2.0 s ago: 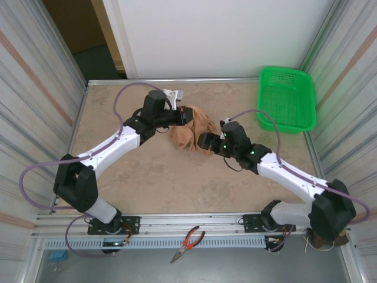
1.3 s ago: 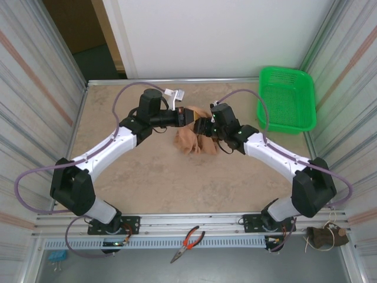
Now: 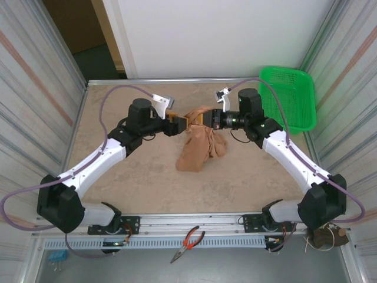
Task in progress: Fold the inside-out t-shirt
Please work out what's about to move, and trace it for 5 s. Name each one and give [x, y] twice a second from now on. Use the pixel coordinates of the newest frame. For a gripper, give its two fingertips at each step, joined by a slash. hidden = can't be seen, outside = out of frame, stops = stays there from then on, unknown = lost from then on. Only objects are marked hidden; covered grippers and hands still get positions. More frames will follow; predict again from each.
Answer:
orange-brown t-shirt: [200, 141] [201, 142] [201, 143] [200, 144] [199, 146] [198, 147] [198, 148] [198, 148] [197, 145] [194, 141] [193, 140]
robot's left gripper: [178, 116]/[188, 121] [182, 113]/[192, 119] [193, 120]/[193, 121] [184, 117]/[184, 117] [188, 119]/[189, 120] [175, 124]/[183, 123] [177, 124]/[188, 128] [190, 125]/[198, 129] [194, 118]/[194, 118] [190, 109]/[190, 109] [192, 111]/[192, 111]
robot's right gripper: [198, 118]/[199, 118] [194, 117]/[194, 117] [201, 114]/[203, 114] [202, 128]/[212, 129] [196, 123]/[201, 123] [198, 122]/[198, 122] [194, 124]/[194, 124] [194, 122]/[194, 122] [204, 119]/[204, 119] [212, 116]/[219, 118] [196, 112]/[206, 111]

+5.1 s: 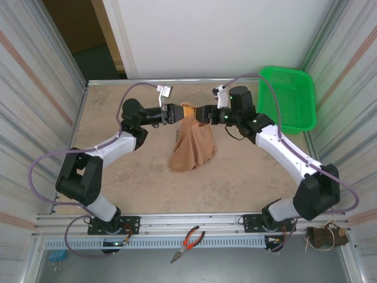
robot's left gripper: [192, 112]/[192, 112] [177, 107]/[180, 106] [178, 116]/[186, 120] [185, 118]/[194, 122] [178, 114]/[181, 115] [184, 116]/[187, 117] [193, 116]/[196, 117] [196, 115]/[196, 115] [196, 103]/[196, 103] [187, 97]/[188, 97] [194, 96]/[194, 96]
robot's right gripper: [195, 112]/[203, 112] [203, 112]/[203, 112] [197, 115]/[197, 115] [193, 117]/[193, 117] [199, 116]/[199, 116] [199, 113]/[199, 113] [197, 114]/[197, 114] [200, 111]/[204, 112] [195, 134]/[204, 135] [209, 105]/[222, 102] [189, 116]/[199, 113]

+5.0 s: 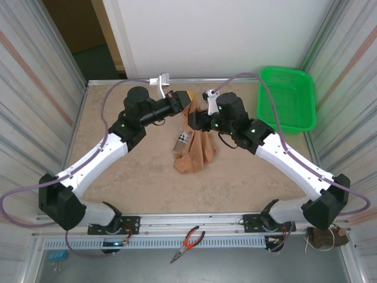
orange-brown t-shirt: [195, 138] [195, 134] [201, 136] [203, 137] [203, 129] [199, 129] [196, 129] [199, 129] [198, 130] [197, 112] [197, 94]
robot's left gripper: [194, 96]/[194, 96] [191, 90]/[192, 90] [186, 102]/[192, 103] [196, 99]/[203, 102] [194, 80]/[194, 80] [188, 78]/[188, 78] [190, 82]/[190, 82] [167, 89]/[170, 86] [176, 98]/[182, 100] [185, 97]/[186, 98] [173, 42]/[173, 42]
robot's right gripper: [189, 116]/[199, 113] [201, 105]/[201, 105] [210, 100]/[210, 100] [209, 103]/[209, 103] [215, 99]/[215, 99] [208, 95]/[218, 96] [201, 89]/[202, 89] [199, 87]/[199, 87] [197, 89]/[197, 89] [197, 90]/[197, 90] [209, 49]/[210, 49]

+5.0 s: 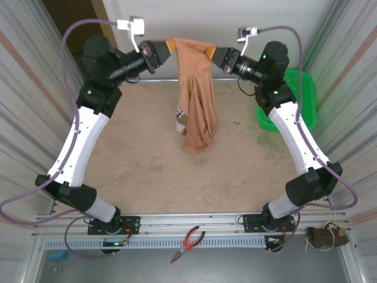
orange-brown t-shirt: [197, 94] [200, 111] [214, 100] [210, 77] [192, 72] [183, 72] [180, 75] [176, 77] [179, 80] [181, 82] [185, 86]
robot's left gripper: [173, 43]/[173, 43] [176, 89]/[182, 92] [170, 145]/[180, 145] [197, 143]/[207, 146] [196, 145]/[208, 149] [174, 137]/[187, 134] [179, 144]/[191, 143] [178, 152]/[190, 151] [189, 123]/[192, 122] [121, 63]/[121, 63] [113, 50]/[113, 50]
robot's right gripper: [209, 50]/[209, 50] [217, 83]/[217, 84] [226, 39]/[226, 39] [207, 9]/[207, 9] [200, 13]/[200, 13] [194, 11]/[195, 11] [191, 12]/[191, 12] [179, 13]/[179, 13] [174, 18]/[175, 18] [262, 30]/[262, 30] [292, 37]/[292, 37]

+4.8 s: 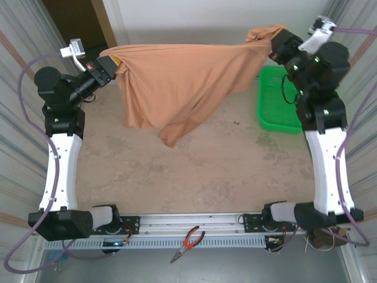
orange-brown t-shirt: [183, 84] [190, 89] [193, 76] [201, 119] [206, 141] [206, 147] [206, 147] [207, 145] [195, 126] [184, 125] [181, 146]
robot's left gripper: [118, 57]/[119, 57] [123, 57]/[124, 56] [129, 76]/[130, 75] [136, 96]/[136, 95] [146, 110]/[151, 104] [141, 132]/[151, 127] [139, 159]/[150, 154] [147, 154]/[151, 153] [139, 97]/[139, 97] [128, 74]/[128, 74] [138, 96]/[143, 92]
robot's right gripper: [281, 30]/[281, 31] [267, 40]/[267, 40] [266, 56]/[266, 56] [285, 59]/[285, 59] [231, 66]/[240, 71] [212, 129]/[225, 132] [187, 189]/[203, 185] [196, 194]/[199, 193] [240, 113]/[240, 113] [256, 91]/[256, 91] [239, 123]/[239, 123]

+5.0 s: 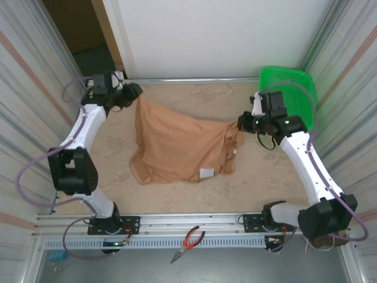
orange-brown t-shirt: [181, 146] [183, 152] [183, 152] [183, 152] [185, 117] [190, 91] [193, 94] [195, 102] [197, 110] [196, 124] [193, 142]
robot's left gripper: [138, 95]/[142, 91] [152, 127]/[159, 123] [149, 137]/[157, 134] [150, 141]/[157, 139] [141, 87]/[141, 87] [109, 52]/[109, 52] [111, 54]/[111, 53] [122, 40]/[123, 40] [126, 83]/[126, 83] [134, 146]/[134, 145] [129, 146]/[129, 146]
robot's right gripper: [239, 122]/[239, 122] [237, 129]/[237, 129] [236, 131]/[236, 131] [236, 130]/[236, 130] [247, 94]/[247, 94] [265, 72]/[265, 72] [269, 67]/[269, 67] [258, 37]/[259, 37] [251, 92]/[251, 92] [229, 165]/[238, 167] [232, 169]/[243, 173]

